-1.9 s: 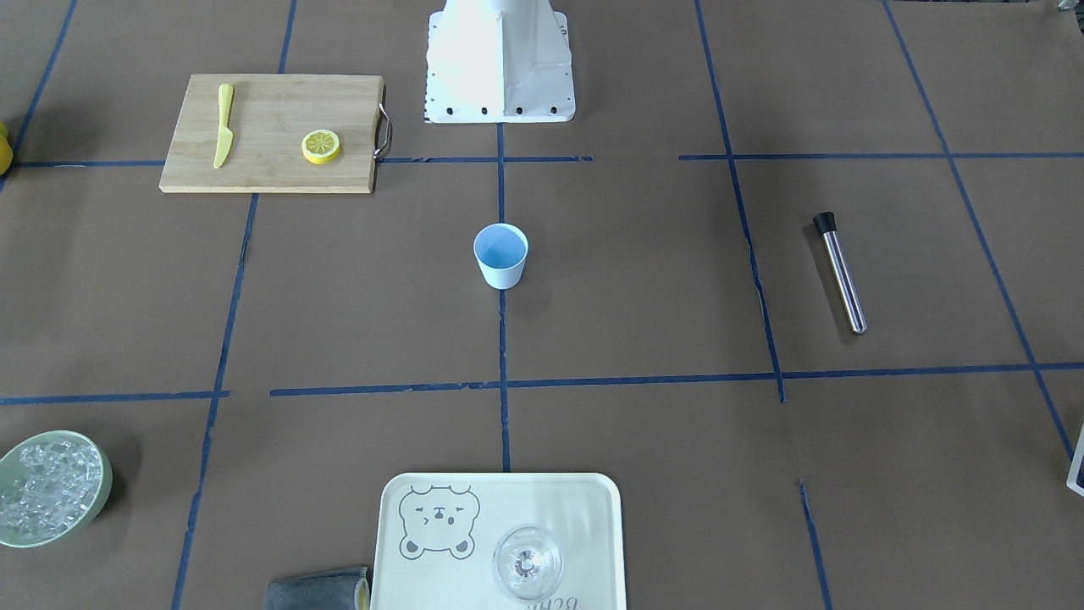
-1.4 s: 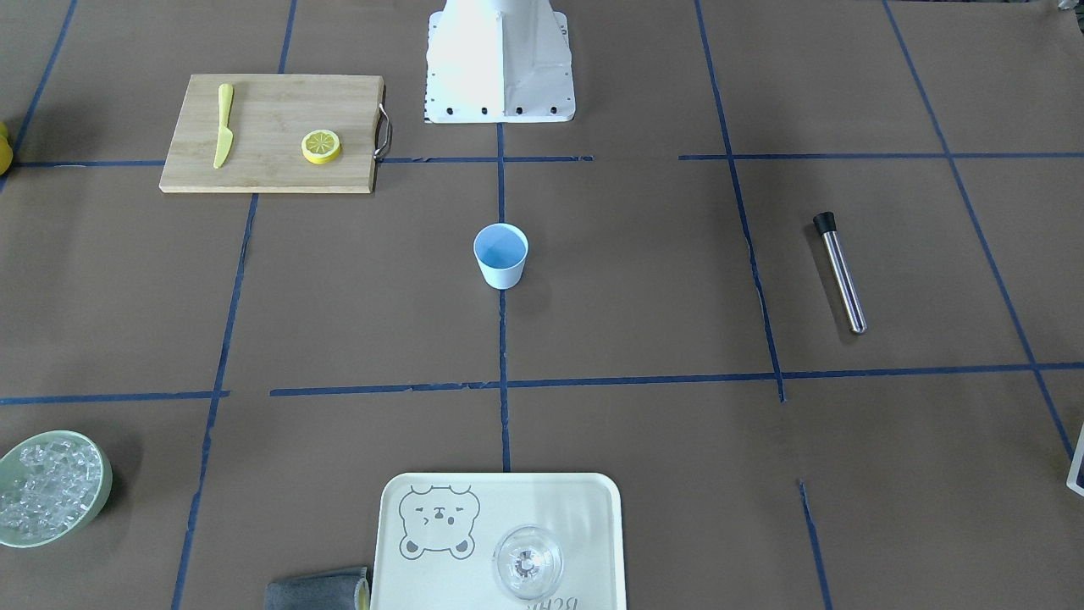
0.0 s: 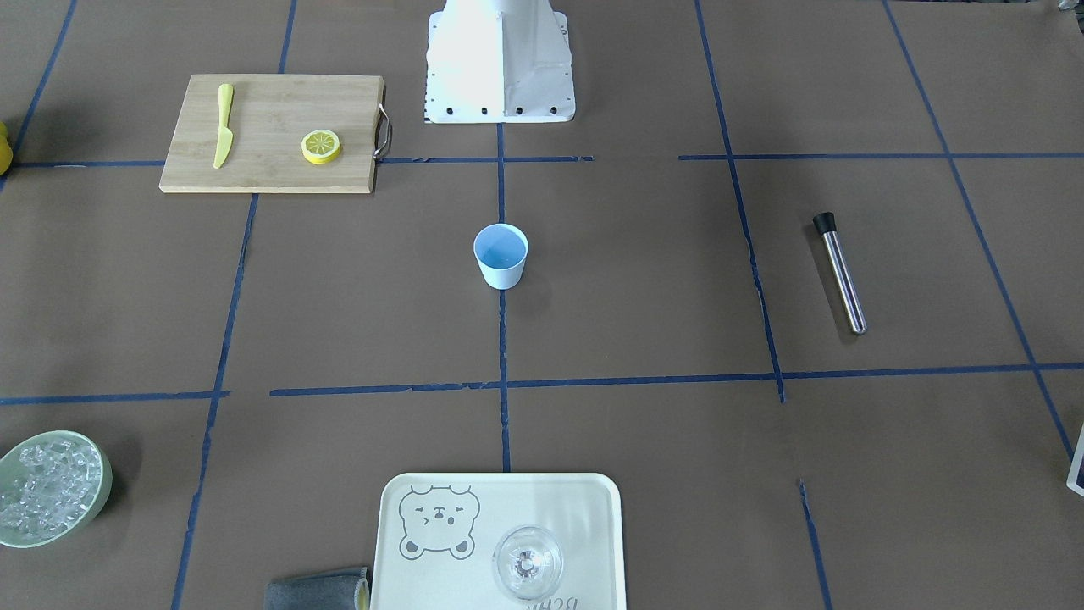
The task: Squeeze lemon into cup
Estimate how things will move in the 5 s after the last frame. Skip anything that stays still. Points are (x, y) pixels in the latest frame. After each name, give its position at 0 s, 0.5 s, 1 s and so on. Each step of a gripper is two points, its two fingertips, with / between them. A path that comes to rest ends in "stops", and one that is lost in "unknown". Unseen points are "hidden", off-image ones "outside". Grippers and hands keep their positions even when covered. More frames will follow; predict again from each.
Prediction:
robot's right gripper: outside outside (149, 192)/(74, 209) (305, 161)/(242, 165) (342, 152)/(285, 153) (346, 155)/(291, 155) (351, 152)/(298, 152) (351, 156)/(297, 156) (348, 158)/(298, 157) (347, 158)/(302, 158) (343, 161)/(306, 161)

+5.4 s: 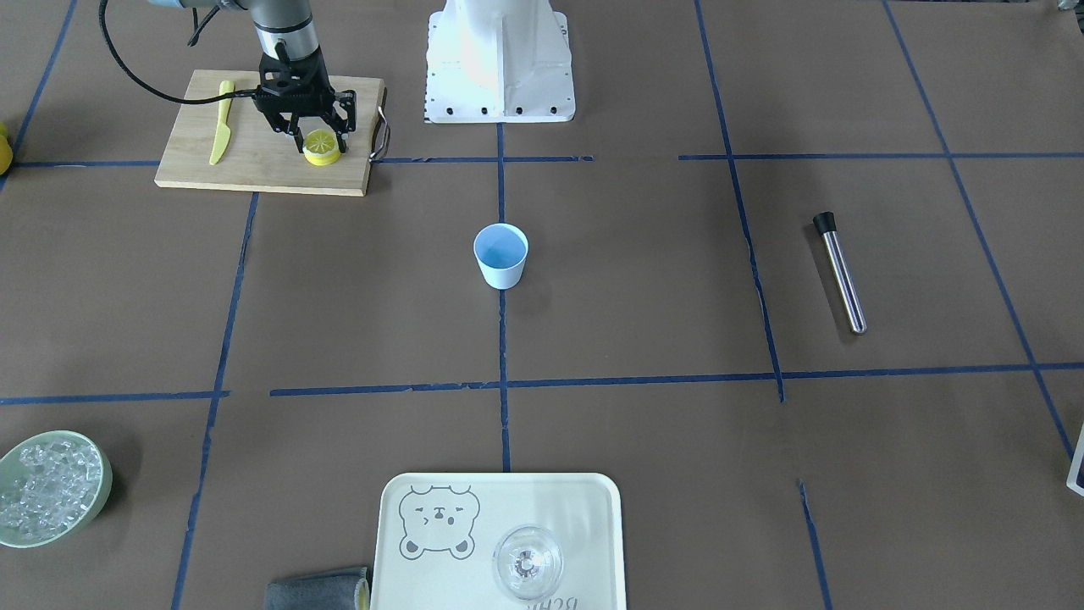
yellow lemon half: (320, 147) (329, 145) (337, 143) (367, 154) (401, 167) (437, 183) (481, 217) (498, 239) (500, 236) (500, 232) (505, 242)
robot's right gripper: (344, 160)/(307, 160) (346, 153)/(310, 154) (358, 154)/(321, 155) (387, 157)/(348, 155) (417, 164)/(374, 160) (460, 198)/(415, 194) (511, 240)/(466, 233) (522, 258)/(479, 250) (524, 251)/(482, 243) (521, 249)/(479, 242) (515, 251)/(480, 244)

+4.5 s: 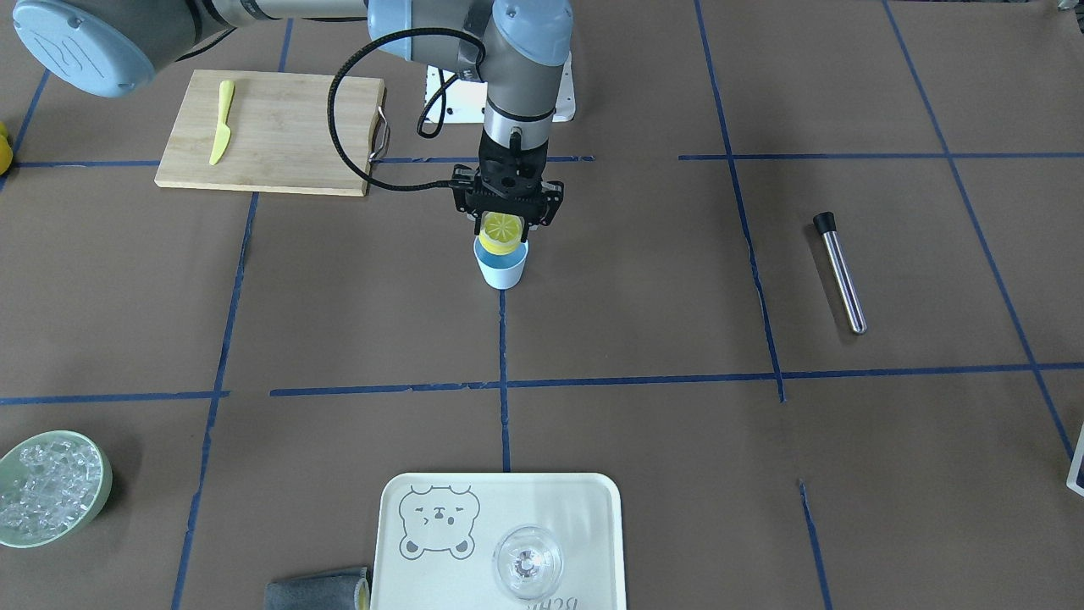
yellow lemon half: (500, 232) (505, 242) (511, 252) stops
robot's left gripper: outside outside outside outside outside outside outside outside outside outside (1047, 303)/(981, 283)
robot's right gripper: (521, 249)/(479, 242) (516, 251)/(479, 244) (519, 249)/(479, 242) (531, 245)/(472, 236) (488, 245)/(420, 242) (291, 285)/(209, 296) (1, 274)/outside outside outside stops

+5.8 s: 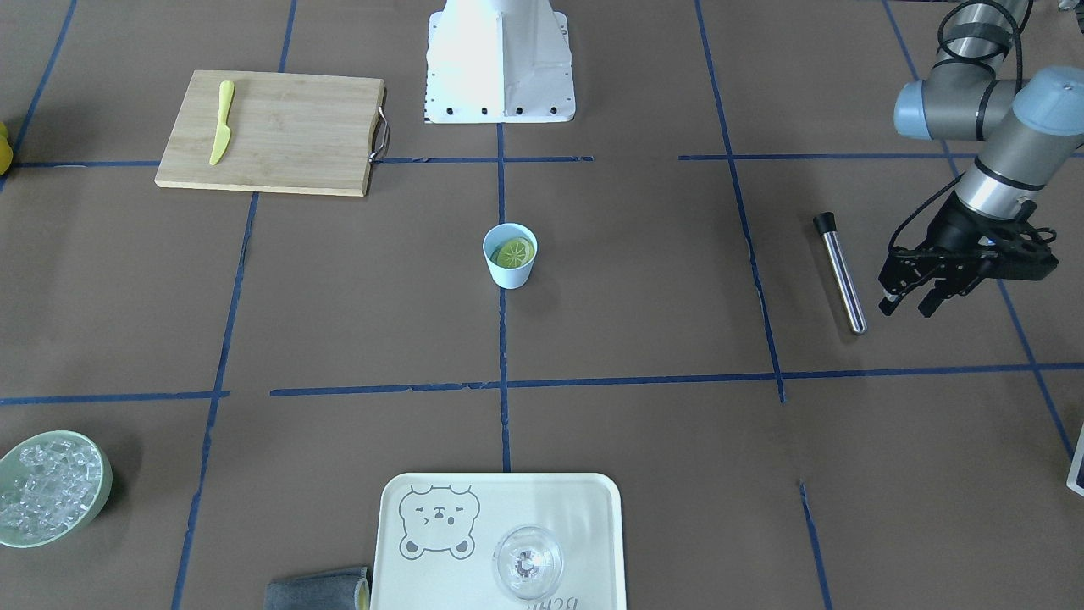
steel muddler with black tip: (840, 273) (840, 273) (839, 271) (835, 268) (798, 260) (721, 248) (645, 235) (581, 225) (521, 215) (508, 223) (504, 234)
robot's left gripper: (905, 318)/(867, 317) (875, 316)/(838, 316) (872, 318)/(840, 318) (861, 319)/(844, 319) (836, 324)/(818, 320) (759, 357)/(736, 346) (621, 258)/(601, 235) (529, 159)/(517, 134) (502, 195)/(490, 175) (488, 213)/(476, 195) (487, 224)/(475, 207)

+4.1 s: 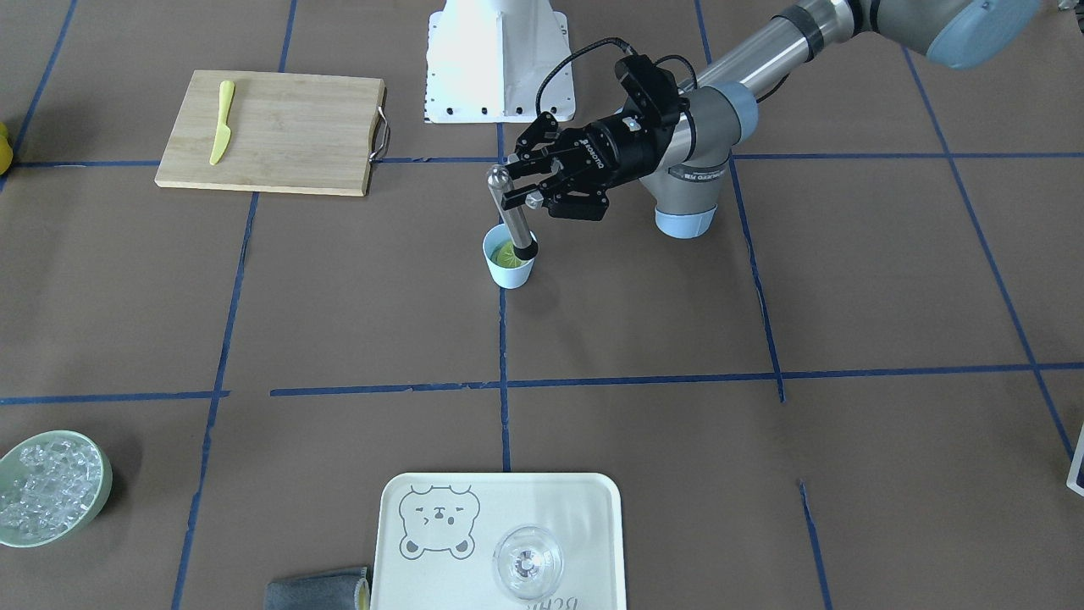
steel muddler with black tip: (512, 213) (508, 224) (504, 235) (502, 230) (498, 205) (573, 232) (655, 263) (736, 294) (785, 292) (831, 287) (833, 284)
robot's left gripper: (500, 201)/(488, 182) (486, 212)/(474, 194) (489, 228)/(477, 212) (488, 231)/(476, 215) (490, 193)/(476, 175) (501, 205)/(482, 187) (557, 301)/(536, 289) (729, 343)/(704, 333) (849, 325)/(825, 324) (870, 340)/(850, 342) (842, 326)/(824, 326)

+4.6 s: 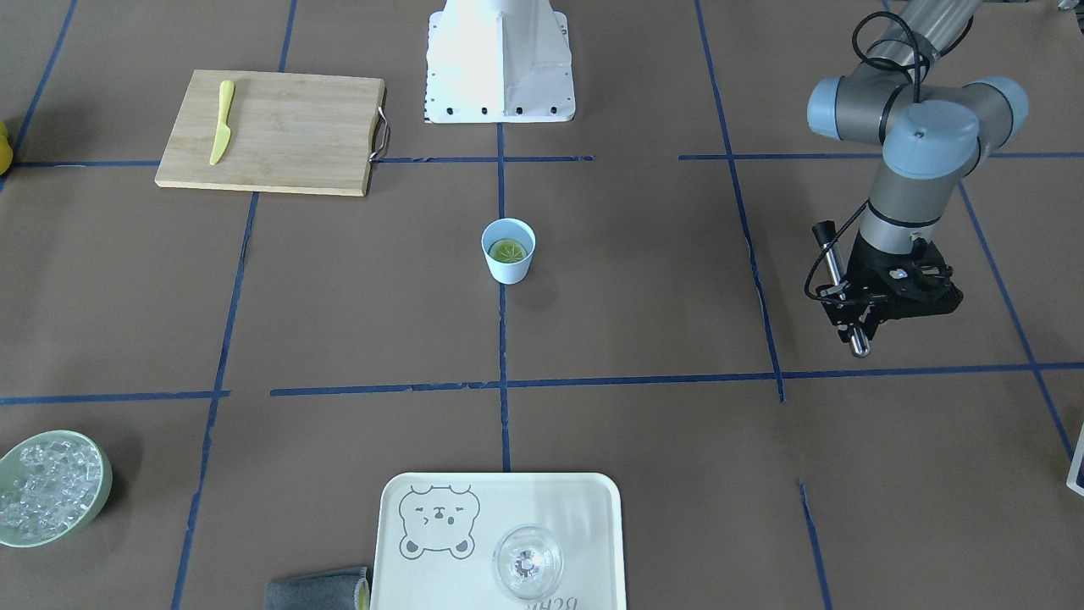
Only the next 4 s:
steel muddler with black tip: (842, 286) (831, 283) (819, 279) stops
robot's left gripper: (866, 338)/(846, 340) (837, 323)/(819, 324) (835, 320)/(807, 321) (858, 302)/(796, 298) (1044, 280)/(968, 263) outside outside outside outside

